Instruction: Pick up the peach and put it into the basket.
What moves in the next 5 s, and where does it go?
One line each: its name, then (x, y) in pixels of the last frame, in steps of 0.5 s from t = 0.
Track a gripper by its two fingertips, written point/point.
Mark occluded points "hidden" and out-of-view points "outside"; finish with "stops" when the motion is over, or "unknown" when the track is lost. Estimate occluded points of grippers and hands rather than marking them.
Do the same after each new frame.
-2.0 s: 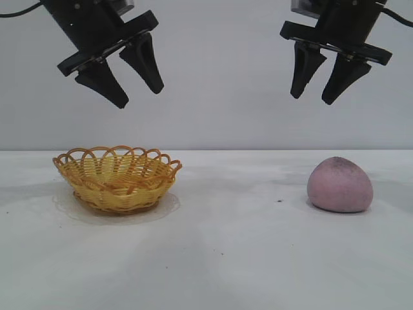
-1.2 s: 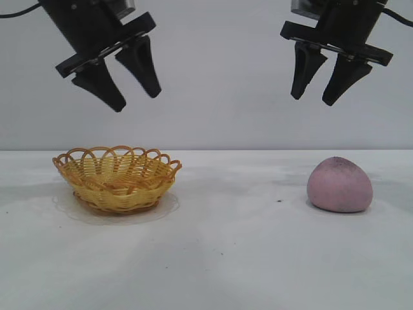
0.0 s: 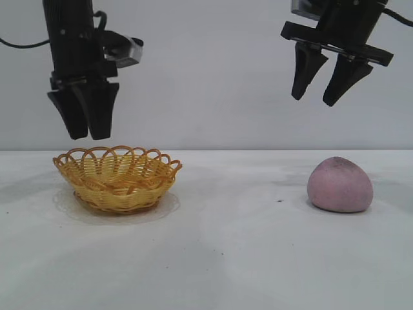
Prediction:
yellow wicker basket: (117, 180) (118, 179) (127, 176) (164, 144) (194, 153) (197, 169) (197, 181) stops
left gripper: (79, 137)/(101, 138) (79, 164)/(99, 168) (88, 158)/(96, 161) (100, 124)/(111, 125) (121, 160)/(128, 151) (126, 178)/(133, 166) (117, 180)/(139, 166) (96, 167)/(134, 150) (75, 154)/(129, 134) (5, 111)/(41, 122) outside

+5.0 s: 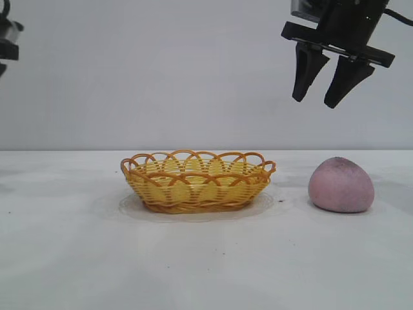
right gripper: (297, 100)/(330, 107) (299, 101)/(332, 108) (299, 101)/(332, 108) (299, 101)/(332, 108) (299, 101)/(332, 108) (299, 102)/(332, 108) (299, 102)/(332, 108) (300, 102)/(332, 109) (302, 103)/(334, 110) (315, 110)/(350, 117) (319, 122)/(354, 131)

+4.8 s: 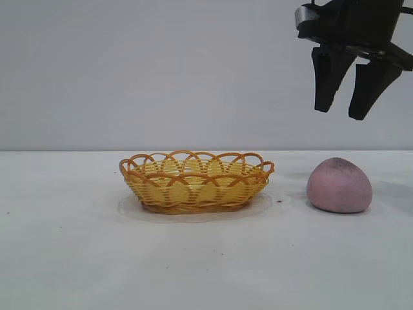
pink peach: (340, 185) (340, 185) (340, 186) (340, 186) (336, 150) (282, 118) (221, 135) (205, 168) (203, 174) stops
right gripper: (321, 110)/(356, 119) (315, 147)/(351, 155) (314, 164)/(350, 170) (323, 175)/(346, 173) (324, 138)/(342, 132) (274, 103)/(290, 96) (215, 120)/(231, 113) (186, 140)/(219, 144) (206, 117)/(252, 124) (315, 112)/(363, 113) (375, 96)/(408, 96)

